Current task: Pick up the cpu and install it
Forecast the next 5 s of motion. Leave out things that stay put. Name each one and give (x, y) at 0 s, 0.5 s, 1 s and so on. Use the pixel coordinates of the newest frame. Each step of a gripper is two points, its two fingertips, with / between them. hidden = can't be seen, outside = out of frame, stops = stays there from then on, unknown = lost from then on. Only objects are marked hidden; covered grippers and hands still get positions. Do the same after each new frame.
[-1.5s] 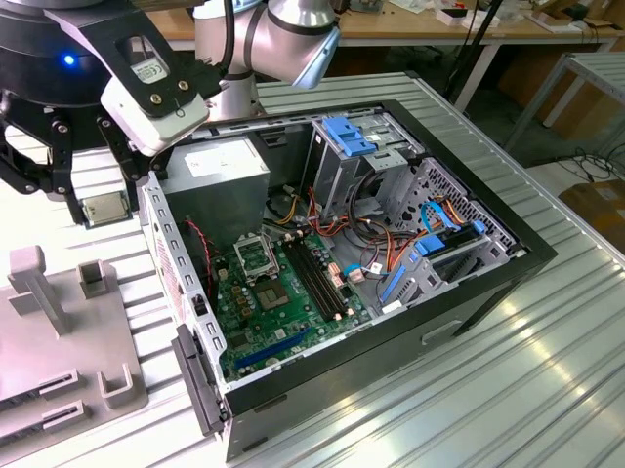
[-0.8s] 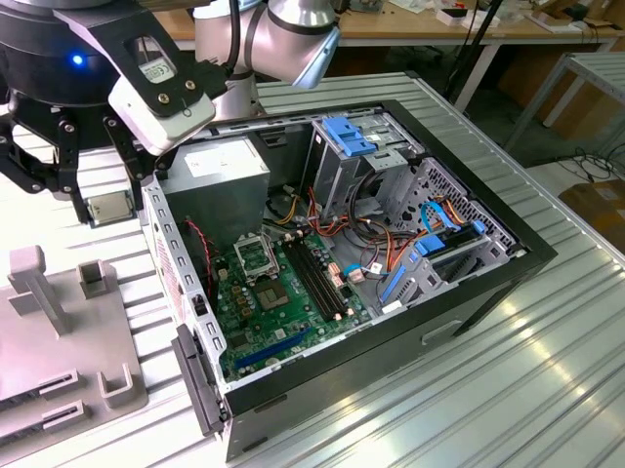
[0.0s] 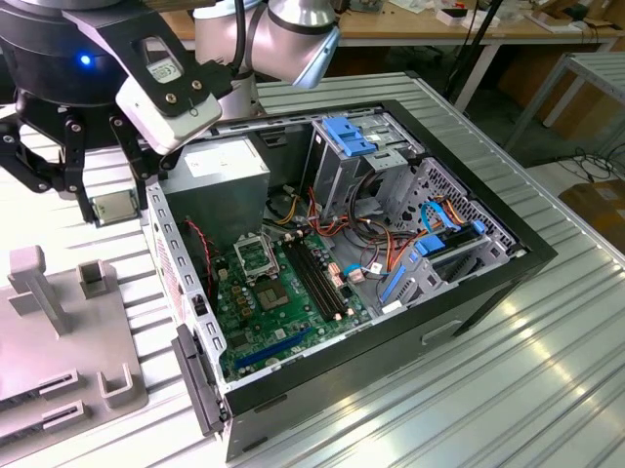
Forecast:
square silver CPU chip: (115, 207) (118, 206) (121, 206) (124, 205) (127, 205) (130, 205) (134, 204) (138, 203) (143, 203) (148, 202) (152, 201)
gripper: (137, 202)/(91, 212) (140, 202)/(94, 211) (142, 201)/(97, 211) (145, 201)/(100, 210) (148, 201)/(103, 210) (151, 200)/(107, 209) (156, 199)/(111, 209) (159, 199)/(115, 208) (162, 198)/(119, 207) (168, 197)/(125, 206) (173, 196)/(130, 205)

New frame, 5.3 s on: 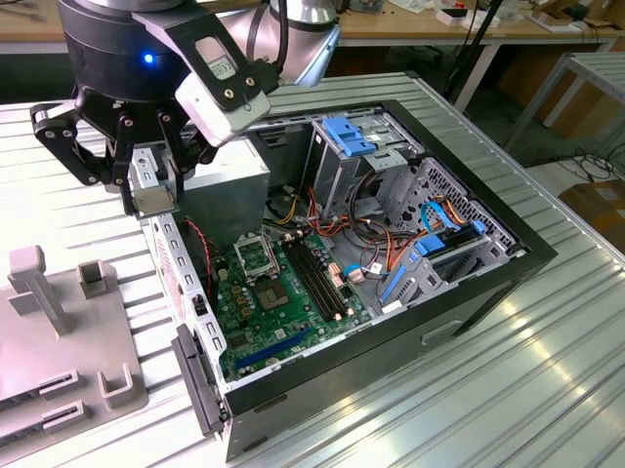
square silver CPU chip: (154, 201) (156, 201) (158, 201) (160, 202) (164, 202) (171, 201) (175, 200) (177, 200) stops
gripper: (173, 196)/(131, 205) (174, 197)/(131, 205) (174, 198)/(132, 207) (179, 198)/(137, 207) (184, 197)/(142, 206) (190, 196)/(149, 205) (194, 195)/(154, 204) (196, 196)/(155, 205) stops

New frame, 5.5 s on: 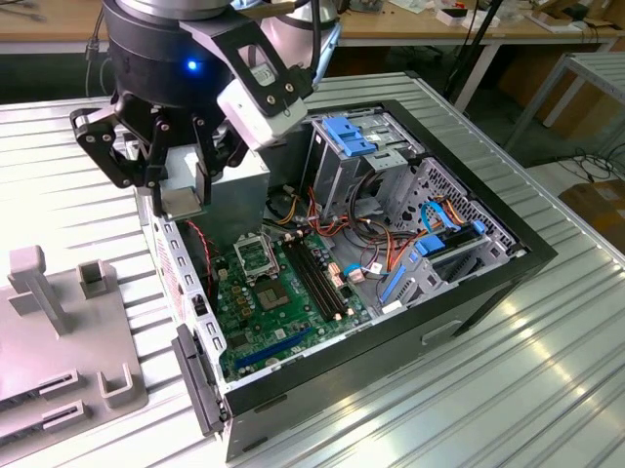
square silver CPU chip: (182, 203) (183, 203) (186, 203) (189, 203) (194, 202) (200, 202) (207, 203) (220, 202) (234, 201) (244, 199) (254, 197)
gripper: (200, 199)/(159, 207) (201, 199)/(160, 208) (203, 199)/(163, 208) (206, 198)/(166, 207) (211, 198)/(172, 206) (217, 198)/(177, 207) (219, 201)/(180, 209) (236, 199)/(198, 208) (249, 197)/(212, 206) (258, 196)/(222, 204) (269, 194)/(234, 202)

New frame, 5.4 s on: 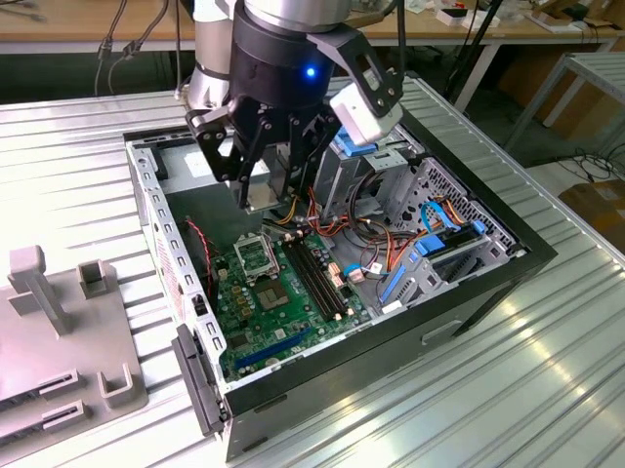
square silver CPU chip: (263, 196) (274, 194) (280, 193) (283, 193) (283, 193) (284, 195) (285, 197) stops
gripper: (276, 193)/(242, 201) (288, 191)/(255, 198) (295, 189)/(263, 197) (295, 190)/(263, 197) (295, 190)/(263, 197) (297, 192)/(264, 199) (297, 193)/(265, 200) stops

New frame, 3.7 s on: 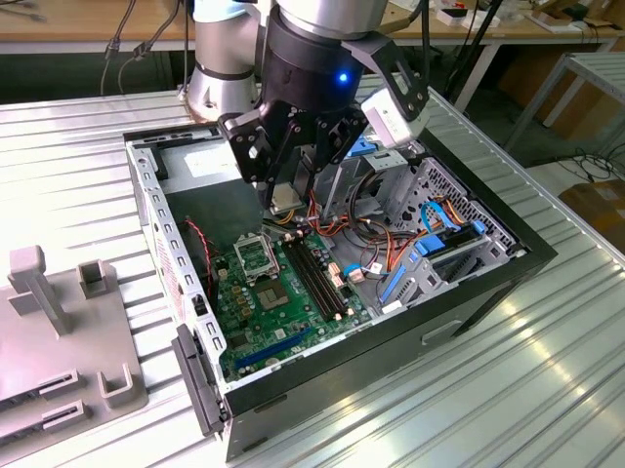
square silver CPU chip: (285, 198) (285, 199) (285, 200) (285, 201) (285, 202) (285, 204) (285, 205) (285, 206) (285, 208) stops
gripper: (297, 194)/(265, 202) (297, 195)/(265, 203) (297, 197)/(265, 205) (297, 197)/(265, 205) (297, 198)/(265, 206) (298, 201)/(266, 209) (298, 202)/(266, 210) (297, 204)/(265, 212) (297, 205)/(265, 213) stops

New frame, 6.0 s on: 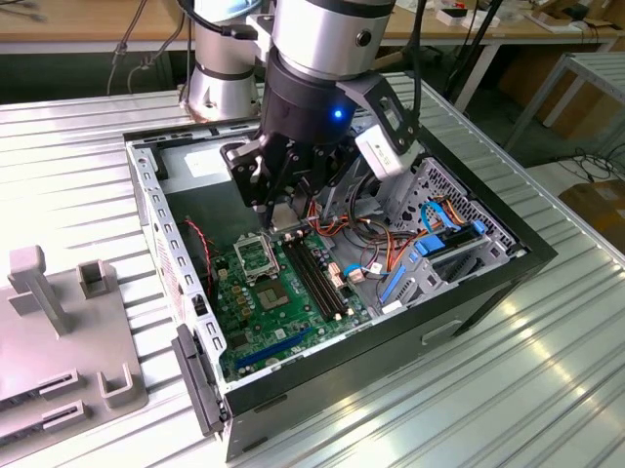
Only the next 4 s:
square silver CPU chip: (284, 215) (284, 217) (283, 220) (283, 221) (283, 223) (282, 225) stops

